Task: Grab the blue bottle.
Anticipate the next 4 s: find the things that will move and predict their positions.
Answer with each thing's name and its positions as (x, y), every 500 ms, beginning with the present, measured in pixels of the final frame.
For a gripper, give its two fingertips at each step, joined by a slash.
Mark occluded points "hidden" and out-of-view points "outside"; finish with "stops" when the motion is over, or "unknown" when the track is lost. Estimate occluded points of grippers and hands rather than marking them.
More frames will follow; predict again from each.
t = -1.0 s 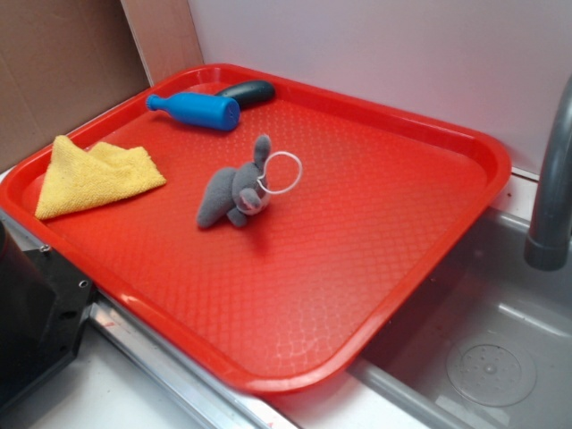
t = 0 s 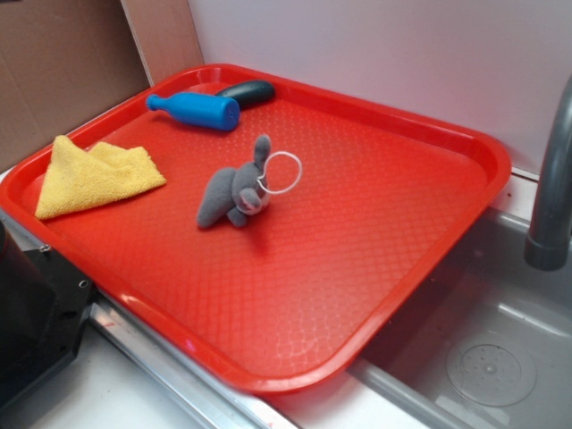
blue plastic bottle: (197, 110) (197, 110) (197, 110) (197, 110) (198, 110) (205, 106) (187, 80) (162, 49) (116, 19)
robot's right gripper: (31, 3)/outside (108, 47)/(180, 18) (161, 93)/(216, 61) (191, 115)/(239, 85) (201, 127)/(248, 101) (207, 126)/(246, 106) (204, 128)/(243, 109) (159, 76)/(207, 54) (110, 41)/(166, 24)

